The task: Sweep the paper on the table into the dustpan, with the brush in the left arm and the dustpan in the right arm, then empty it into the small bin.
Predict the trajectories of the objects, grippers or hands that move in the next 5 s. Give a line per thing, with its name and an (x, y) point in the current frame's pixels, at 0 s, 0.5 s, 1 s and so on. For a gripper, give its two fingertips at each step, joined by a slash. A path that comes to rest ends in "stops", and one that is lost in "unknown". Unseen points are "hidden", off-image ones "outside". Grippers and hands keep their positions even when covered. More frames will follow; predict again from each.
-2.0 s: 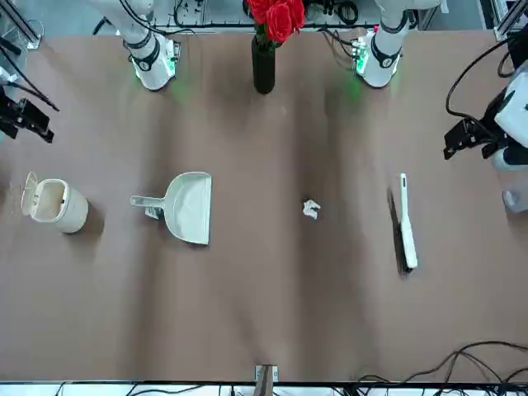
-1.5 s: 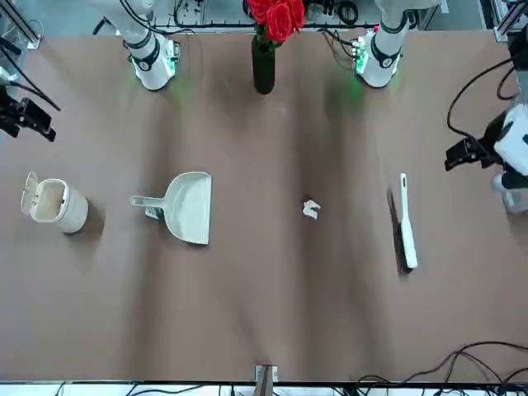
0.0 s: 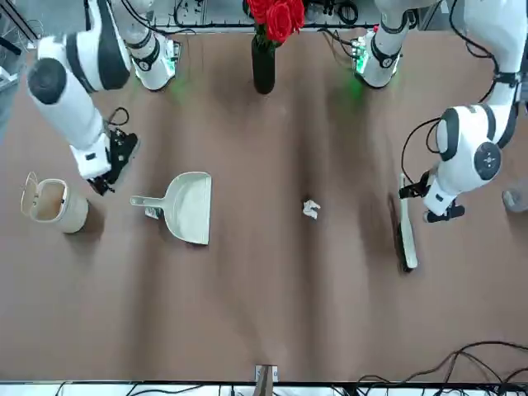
pale green dustpan: (183, 207) (183, 207) (183, 207) (183, 207) (183, 207) (183, 207) (183, 207) (186, 206) (193, 206) (210, 205) (229, 204)
pale hand brush with black bristles: (407, 225) (409, 225) (412, 225) (412, 224) (408, 219) (396, 209) (375, 198) (358, 191) (344, 187) (331, 185) (312, 181)
left gripper: (125, 165)/(108, 191) (134, 176)/(121, 200) (143, 187)/(135, 209) (148, 195)/(144, 212) (148, 198)/(146, 207) (148, 198)/(146, 207) (148, 198)/(146, 207) (153, 197)/(150, 207) (161, 197)/(158, 206) (178, 195)/(176, 204) (198, 192)/(197, 201)
right gripper: (402, 195)/(428, 192) (402, 195)/(425, 192) (403, 195)/(421, 192) (403, 193)/(417, 191) (401, 187)/(410, 186) (392, 176)/(401, 176) (370, 167)/(379, 167) (353, 160)/(362, 160) (339, 157)/(348, 157) (325, 156)/(334, 156) (306, 153)/(315, 153)

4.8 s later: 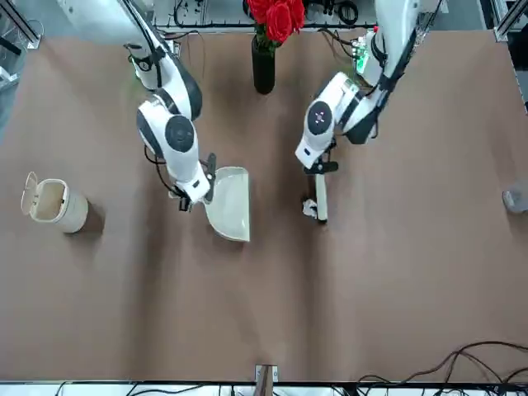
pale green dustpan: (223, 203) (239, 205) (246, 205) (251, 204) (252, 204) (252, 204) (251, 204) (249, 203) (243, 206) (224, 212) (196, 218)
pale hand brush with black bristles: (319, 181) (301, 181) (290, 182) (279, 182) (278, 187) (281, 193) (310, 207) (361, 215) (402, 212) (405, 203) (401, 198)
crumpled white paper: (310, 209) (297, 205) (285, 207) (274, 205) (269, 204) (266, 202) (263, 203) (262, 202) (253, 207) (235, 214) (205, 220)
left gripper: (191, 192)/(189, 201) (210, 191)/(208, 200) (216, 191)/(214, 200) (220, 191)/(219, 200) (221, 191)/(219, 200) (221, 191)/(219, 200) (220, 196)/(219, 205) (217, 201)/(217, 210) (208, 201)/(207, 210) (188, 200)/(186, 210) (158, 196)/(154, 205)
right gripper: (314, 153)/(323, 153) (295, 154)/(304, 154) (284, 155)/(293, 155) (273, 154)/(282, 154) (272, 158)/(281, 157) (274, 163)/(283, 162) (302, 173)/(311, 173) (354, 178)/(363, 178) (396, 176)/(406, 176) (401, 170)/(410, 170) (398, 167)/(407, 167)

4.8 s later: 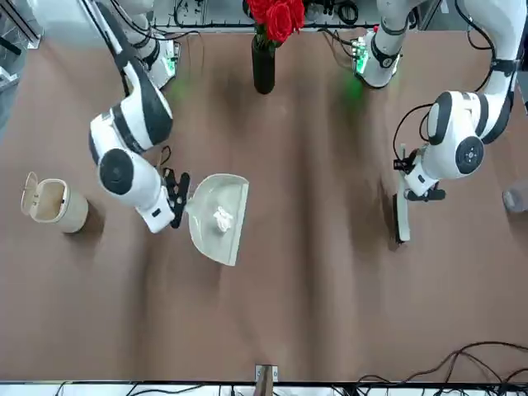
pale green dustpan: (212, 217) (171, 221) (126, 226) (88, 235) (68, 243) (49, 249) (50, 240) (60, 221) (65, 208) (68, 203) (71, 197)
crumpled white paper: (223, 219) (179, 222) (131, 228) (89, 238) (70, 248) (51, 256) (49, 248) (57, 230) (59, 217) (57, 209) (56, 202)
left gripper: (175, 200)/(172, 210) (132, 189)/(127, 197) (91, 180)/(84, 187) (67, 178)/(58, 183) (62, 179)/(52, 182) (59, 180)/(48, 181) (70, 179)/(61, 179) (84, 168)/(75, 168) (88, 159)/(79, 158) (85, 155)/(77, 153) (82, 150)/(75, 147)
right gripper: (398, 166)/(408, 166) (396, 168)/(405, 168) (396, 171)/(405, 171) (396, 172)/(408, 172) (395, 175)/(413, 174) (398, 178)/(425, 177) (417, 179)/(452, 176) (427, 170)/(463, 167) (433, 162)/(470, 159) (440, 155)/(479, 153) (448, 148)/(488, 147)

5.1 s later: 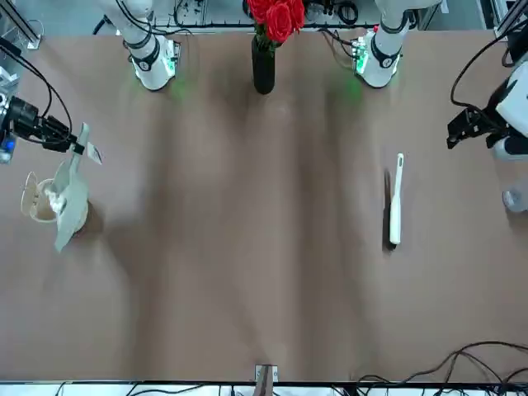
pale green dustpan: (72, 196) (69, 191) (68, 190) (74, 199) (92, 207) (128, 210) (160, 207) (175, 200) (180, 191) (179, 188) (175, 198)
left gripper: (82, 149)/(74, 146) (78, 144)/(70, 140) (76, 142)/(68, 139) (90, 147)/(82, 145) (111, 150)/(103, 149) (138, 152)/(129, 152) (141, 163)/(134, 167) (144, 173)/(139, 181) (147, 184)/(145, 193) (147, 185)/(145, 194) (142, 194)/(140, 203)
right gripper: (450, 147)/(489, 146) (453, 148)/(493, 147) (455, 150)/(496, 149) stops

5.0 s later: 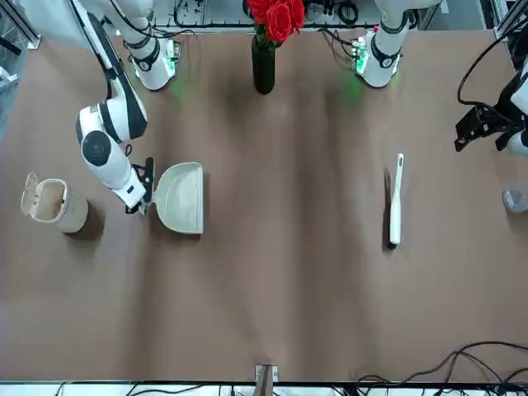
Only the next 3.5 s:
left gripper: (142, 194)/(140, 203) (141, 195)/(138, 206) (141, 194)/(138, 209) (131, 191)/(118, 223) (82, 184)/(54, 222) (67, 169)/(34, 198) (62, 152)/(26, 168) (56, 135)/(17, 139)

